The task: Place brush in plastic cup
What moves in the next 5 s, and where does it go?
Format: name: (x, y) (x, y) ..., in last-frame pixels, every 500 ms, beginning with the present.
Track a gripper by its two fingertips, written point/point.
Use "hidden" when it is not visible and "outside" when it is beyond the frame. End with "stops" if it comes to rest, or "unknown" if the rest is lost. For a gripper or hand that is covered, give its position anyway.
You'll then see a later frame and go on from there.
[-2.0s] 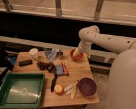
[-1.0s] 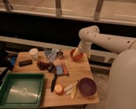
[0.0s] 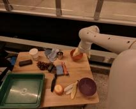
robot's right gripper: (75, 56)/(89, 57) (75, 55)/(89, 55) (64, 53)/(78, 52) (57, 60)/(71, 58) (56, 61)/(70, 58) (52, 67)/(66, 64) (50, 73)/(64, 71) (48, 78)/(62, 77) (47, 79)/(61, 77) (48, 81)/(62, 79) (48, 82)/(61, 80)

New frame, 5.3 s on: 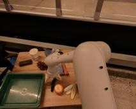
black-handled brush: (53, 78) (53, 78) (51, 78) (49, 74) (49, 70) (50, 61) (52, 52) (52, 50) (52, 47) (52, 47) (51, 48)
robot's right gripper: (46, 83)/(60, 80) (51, 82)/(57, 81) (53, 81)/(54, 81) (52, 76)/(53, 76) (54, 69)/(55, 69) (56, 62)/(56, 62) (57, 52)/(58, 52) (57, 52)/(58, 52) (58, 48)/(58, 48) (58, 46)/(58, 46) (56, 47)/(57, 47)

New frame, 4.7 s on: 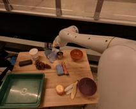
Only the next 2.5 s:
black-handled brush: (52, 47) (51, 48) (52, 51) (52, 52) (51, 52) (51, 53)
robot's right gripper: (57, 46)/(57, 47) (56, 48)/(57, 48) (56, 51)/(57, 51) (56, 52)/(57, 52) (52, 53)/(59, 54) (49, 54)/(61, 54)

